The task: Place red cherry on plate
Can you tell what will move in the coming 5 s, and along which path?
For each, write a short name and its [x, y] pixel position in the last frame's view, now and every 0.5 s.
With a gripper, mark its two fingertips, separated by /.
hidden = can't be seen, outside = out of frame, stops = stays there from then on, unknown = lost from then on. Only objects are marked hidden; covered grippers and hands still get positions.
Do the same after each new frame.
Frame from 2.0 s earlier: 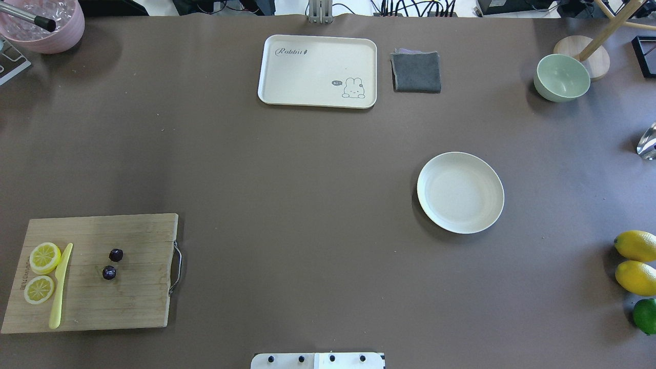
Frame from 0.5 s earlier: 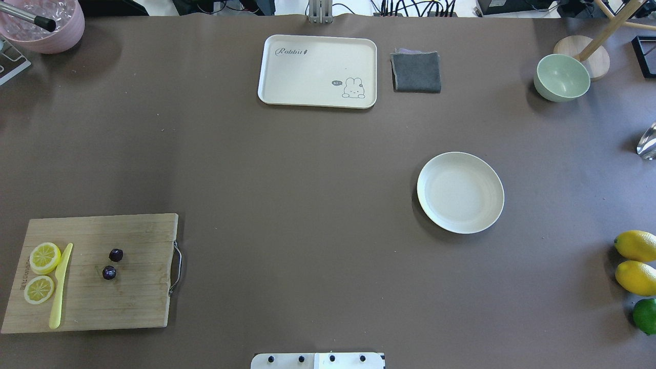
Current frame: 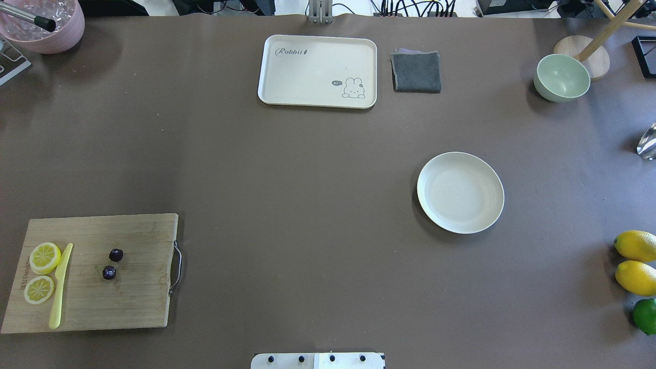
round white plate: [460, 193] [460, 193] [460, 193] [460, 193] [460, 193] [460, 193] [459, 193] [437, 189] [391, 189] [344, 202] [325, 213]
robot's left gripper: outside outside outside outside outside outside outside outside outside/[6, 165] [35, 201]/[72, 200] [80, 236]/[115, 238]
robot's right gripper: outside outside outside [586, 150]/[617, 145] [493, 169]/[525, 165] [478, 182]/[505, 179] [485, 184]/[495, 183] [481, 182]/[483, 182] [426, 183]/[428, 183] [380, 201]/[382, 201] [360, 213]/[362, 213]

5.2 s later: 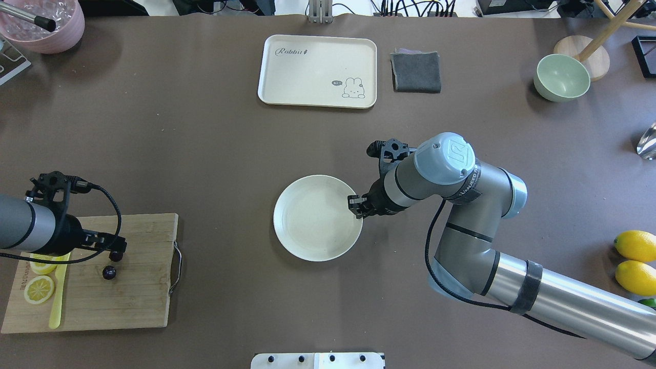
pair of dark red cherries: [113, 264] [113, 264] [120, 262] [132, 258] [203, 237] [289, 213] [312, 222] stops
robot's left gripper: [89, 243]/[124, 247] [103, 252]/[128, 255] [114, 250]/[129, 253] [125, 246]/[130, 247] [198, 219]/[202, 219] [289, 198]/[294, 197] [307, 205]/[317, 204] [264, 188]/[303, 184] [120, 134]/[160, 148] outside outside
robot's right gripper: [358, 215]/[360, 215] [356, 218]/[358, 218] [348, 215]/[365, 215] [358, 188]/[392, 191] [428, 161]/[461, 168] [494, 159]/[527, 164] [520, 161]/[553, 164] [545, 156]/[577, 157] [602, 149]/[635, 145] outside outside

